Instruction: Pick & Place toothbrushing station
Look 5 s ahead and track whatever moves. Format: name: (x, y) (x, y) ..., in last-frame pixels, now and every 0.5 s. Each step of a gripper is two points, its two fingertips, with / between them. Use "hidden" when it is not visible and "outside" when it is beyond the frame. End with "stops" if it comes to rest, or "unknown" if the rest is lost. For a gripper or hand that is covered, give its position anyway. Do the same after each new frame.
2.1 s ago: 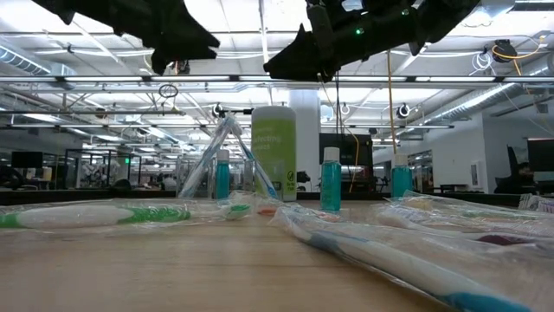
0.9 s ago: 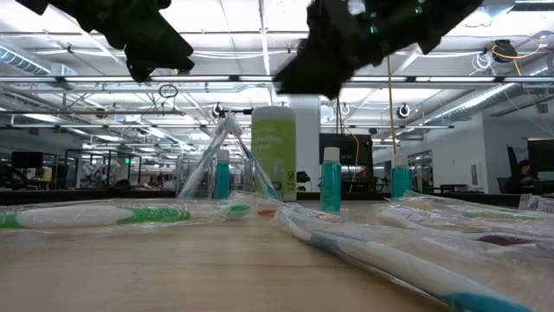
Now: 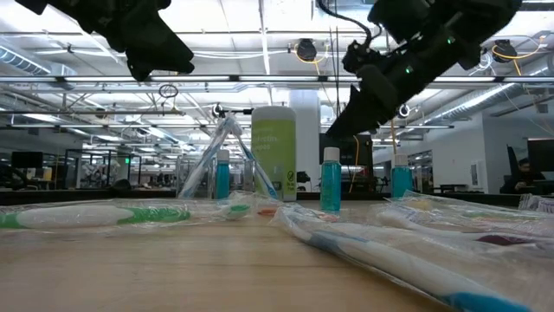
small blue mouthwash bottle: (331, 179) (331, 179) (331, 179) (326, 172) (314, 154) (300, 134) (287, 114) (265, 116) (244, 132) (245, 150) (244, 168)
robot's left gripper: (193, 69)/(192, 58) (193, 69)/(192, 58) (193, 69)/(192, 58) (193, 69)/(192, 58) (193, 69)/(192, 58) (193, 69)/(192, 58) (193, 69)/(192, 58) (193, 69)/(192, 58) (200, 59)/(199, 48) (180, 52)/(181, 44) (178, 64)/(180, 59)
robot's right gripper: (327, 134)/(332, 138) (328, 145)/(332, 149) (320, 150)/(323, 152) (321, 151)/(322, 152) (307, 120)/(309, 123) (285, 85)/(289, 88) (282, 84)/(285, 88) (271, 82)/(275, 87) (237, 103)/(242, 107) (243, 122)/(248, 125) (241, 142)/(248, 145)

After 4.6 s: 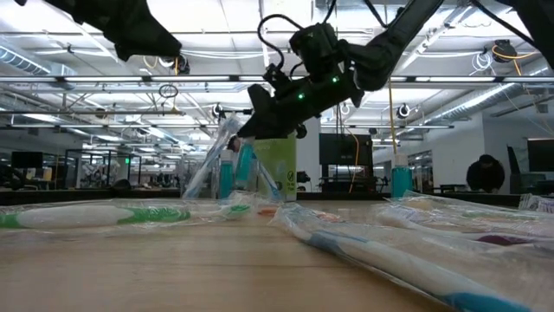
small blue mouthwash bottle: (244, 162) (244, 170) (243, 175) stops
wrapped pale green toothbrush: (479, 215) (479, 215) (479, 215) (479, 215) (479, 215) (479, 215) (463, 204) (404, 159) (345, 114) (314, 120) (287, 133)
robot's left gripper: (180, 55)/(181, 48) (178, 65)/(180, 59) (175, 69)/(177, 64) (172, 74)/(175, 68) (170, 77)/(173, 70) (171, 76)/(173, 69) (171, 76)/(173, 69) (171, 76)/(173, 69) (171, 76)/(173, 69) (178, 65)/(180, 58) (184, 52)/(186, 45)
robot's right gripper: (241, 131)/(245, 133) (241, 143)/(249, 147) (238, 136)/(250, 141) (271, 83)/(279, 91) (354, 106)/(358, 122) (430, 196)/(438, 199) (430, 219)/(435, 220) (422, 214)/(422, 215) (303, 89)/(304, 92) (283, 29)/(285, 31) (249, 71)/(251, 72)

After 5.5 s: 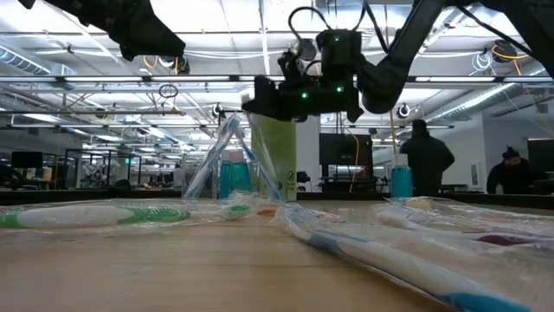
wrapped pale green toothbrush: (261, 145) (261, 150) (261, 155) (261, 159) stops
wrapped green and white toothbrush: (117, 215) (117, 215) (117, 215) (117, 215) (117, 215) (117, 215) (117, 215) (121, 214) (143, 210) (170, 179) (183, 103)
robot's left gripper: (183, 54)/(185, 47) (183, 54)/(185, 47) (183, 55)/(185, 48) (178, 64)/(180, 56) (175, 69)/(176, 60) (185, 93)/(182, 79) (199, 142)/(195, 129) (210, 206)/(208, 204) (202, 228)/(199, 232) (201, 222)/(201, 222) (214, 61)/(214, 61)
robot's right gripper: (246, 107)/(249, 108) (252, 122)/(257, 124) (244, 111)/(257, 116) (264, 98)/(275, 103) (322, 99)/(331, 106) (325, 101)/(334, 109) (318, 101)/(327, 111) stops

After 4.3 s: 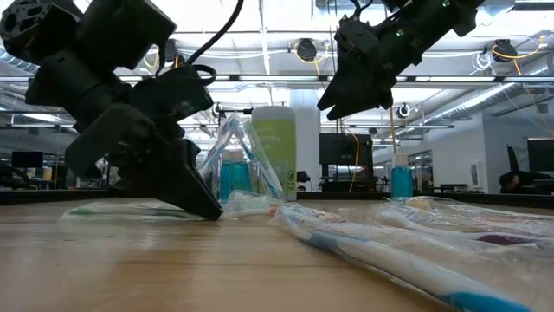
wrapped green and white toothbrush: (164, 209) (178, 133) (191, 58) (208, 104) (216, 136) (211, 156) stops
robot's left gripper: (197, 237)/(196, 238) (212, 121)/(212, 121) (209, 32)/(209, 32) (230, 81)/(230, 81) (232, 106)/(232, 106) (226, 130)/(226, 130) (223, 137)/(223, 137) (219, 131)/(228, 134) (205, 67)/(218, 67) (168, 50)/(176, 44) (167, 53)/(175, 48)
robot's right gripper: (319, 106)/(328, 116) (319, 105)/(328, 116) (308, 91)/(317, 103) (306, 87)/(314, 99) (306, 87)/(314, 99) (307, 88)/(315, 100) (307, 88)/(314, 99) (307, 88)/(314, 99) (318, 104)/(324, 112) (347, 106)/(352, 105) (370, 137)/(380, 137)

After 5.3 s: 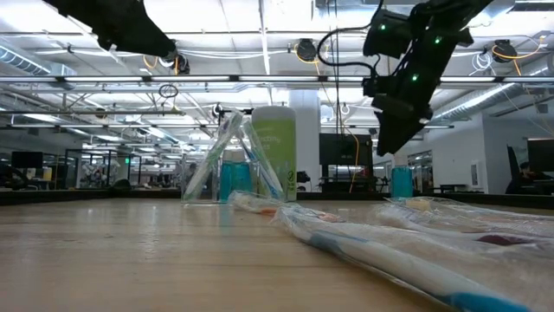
small blue mouthwash bottle: (402, 179) (402, 179) (402, 179) (402, 179) (369, 159) (306, 99) (270, 96) (254, 139) (253, 158) (254, 166) (255, 175)
small blue mouthwash bottle: (226, 176) (226, 176) (226, 176) (226, 176) (226, 176) (226, 176) (226, 176) (227, 176) (230, 176) (234, 176) (237, 176)
wrapped pale green toothbrush: (261, 159) (261, 159) (261, 159) (261, 159) (261, 159) (261, 159) (261, 159) (263, 159) (266, 159) (271, 159) (275, 159)
wrapped green and white toothbrush: (212, 157) (212, 157) (212, 157) (212, 157) (212, 157) (212, 157) (212, 157) (213, 157) (216, 157) (220, 157) (223, 157)
clear acrylic holder: (234, 180) (234, 180) (234, 180) (234, 180) (234, 180) (234, 180) (234, 180) (235, 181) (239, 181) (243, 182) (247, 182)
wrapped blue and white toothbrush: (211, 158) (211, 158) (211, 158) (211, 158) (211, 158) (211, 158) (211, 158) (212, 158) (215, 158) (219, 158) (222, 158)
wrapped blue and white toothbrush: (255, 160) (255, 160) (255, 160) (255, 160) (255, 160) (255, 160) (255, 160) (257, 160) (261, 160) (266, 160) (270, 160)
robot's left gripper: (169, 53)/(175, 48) (169, 53)/(176, 47) (169, 54)/(176, 47) (169, 53)/(176, 47) (169, 53)/(176, 47) (171, 52)/(178, 46) (177, 39)/(185, 32) stops
robot's right gripper: (380, 155)/(392, 154) (387, 173)/(400, 169) (391, 190)/(403, 187) (391, 190)/(398, 188) (374, 180)/(379, 180) (289, 57)/(292, 64) (249, 93)/(253, 96) (242, 138)/(246, 140) (247, 153)/(251, 155) (246, 156)/(251, 159) (245, 155)/(256, 160)

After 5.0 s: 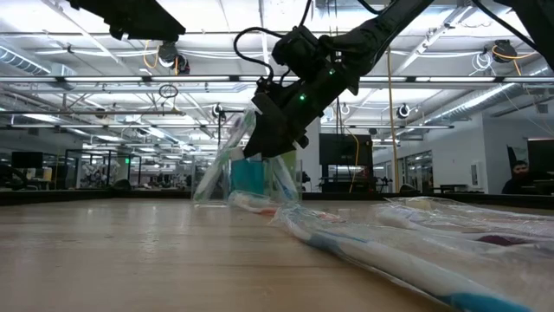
wrapped orange and white toothbrush: (282, 210) (282, 210) (282, 210) (282, 210) (282, 210) (291, 206) (291, 152) (295, 71) (302, 52) (291, 81) (279, 113)
robot's right gripper: (245, 155)/(256, 160) (249, 117)/(258, 124) (260, 120)/(268, 130) (245, 183)/(258, 187) (253, 215)/(262, 215) (255, 210)/(256, 210) (248, 142)/(249, 142) (263, 35)/(264, 35) (274, 32)/(274, 32) (282, 72)/(283, 72) (266, 91)/(266, 91)

